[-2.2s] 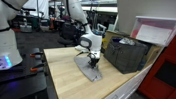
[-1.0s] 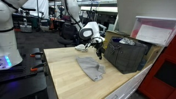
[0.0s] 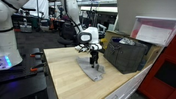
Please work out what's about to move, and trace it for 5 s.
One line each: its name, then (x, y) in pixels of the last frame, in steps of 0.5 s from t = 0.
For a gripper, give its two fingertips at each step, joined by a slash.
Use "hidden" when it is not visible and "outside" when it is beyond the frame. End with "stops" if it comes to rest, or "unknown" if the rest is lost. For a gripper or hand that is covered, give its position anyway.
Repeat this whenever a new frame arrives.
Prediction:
gripper: (93, 68)/(97, 64) (93, 70)/(96, 66) (94, 71)/(96, 67) (99, 71)/(101, 68) (106, 66)/(108, 64) (106, 61)/(108, 59) (101, 63)/(103, 59) (100, 69)/(104, 64) (102, 67)/(104, 65) (103, 65)/(103, 65) (107, 60)/(107, 60)

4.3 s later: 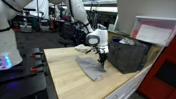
grey towel: (91, 68) (92, 68) (93, 67) (93, 67) (93, 67) (93, 67) (93, 67) (93, 68) (93, 71) (87, 76) (83, 77)
gripper: (103, 66)/(103, 65) (105, 64)/(105, 64) (109, 56)/(109, 56) (108, 54)/(110, 51) (98, 64)/(102, 59) (90, 74)/(96, 69) (89, 79)/(93, 75) (91, 77)/(92, 77) (87, 78)/(87, 78) (70, 86)/(70, 86) (65, 74)/(65, 73)

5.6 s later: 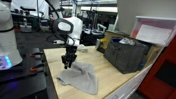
grey towel: (80, 77) (80, 77) (80, 77) (80, 77) (80, 77) (80, 77) (81, 75) (84, 70) (85, 65) stops
gripper: (67, 69)/(70, 67) (79, 57)/(83, 54) (85, 56)/(87, 52) (91, 63)/(91, 59) (92, 67)/(91, 63) (91, 66)/(91, 65) (93, 63)/(93, 63) (94, 53)/(94, 53) (91, 48)/(91, 48) (90, 49)/(90, 48) (95, 60)/(95, 56)

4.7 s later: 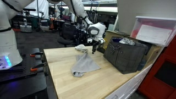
grey towel: (85, 65) (85, 65) (85, 65) (85, 65) (85, 66) (85, 66) (88, 69) (90, 71) (92, 73) stops
gripper: (93, 54)/(93, 51) (95, 65)/(96, 60) (95, 68)/(96, 63) (95, 71)/(95, 66) (95, 70)/(95, 68) (97, 72)/(98, 72) (99, 80)/(99, 80) (102, 83)/(103, 82) (95, 75)/(97, 71) (86, 66)/(89, 62) (85, 62)/(87, 58)

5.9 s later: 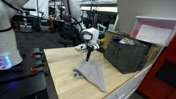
grey towel: (92, 73) (92, 73) (91, 72) (89, 68) (87, 63) (87, 63) (87, 64) (87, 68) (86, 70) stops
gripper: (87, 61)/(88, 57) (86, 62)/(87, 58) (86, 63)/(87, 61) (86, 59)/(86, 58) (86, 51)/(86, 51) (87, 52)/(87, 51) (87, 57)/(87, 56) (81, 66)/(82, 65) (74, 71)/(76, 70) (76, 67)/(82, 63) (78, 59)/(82, 53)

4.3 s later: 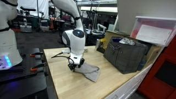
grey towel: (86, 70) (85, 70) (85, 70) (85, 70) (85, 70) (85, 70) (85, 70) (85, 70) (84, 68) (80, 63) (78, 60)
gripper: (74, 71)/(79, 68) (77, 61)/(83, 56) (78, 58)/(80, 53) (78, 62)/(80, 58) (77, 65)/(78, 61) (76, 63)/(76, 59) (75, 65)/(74, 61) (78, 65)/(78, 64) (77, 61)/(76, 61) (74, 54)/(74, 54) (78, 52)/(77, 52)

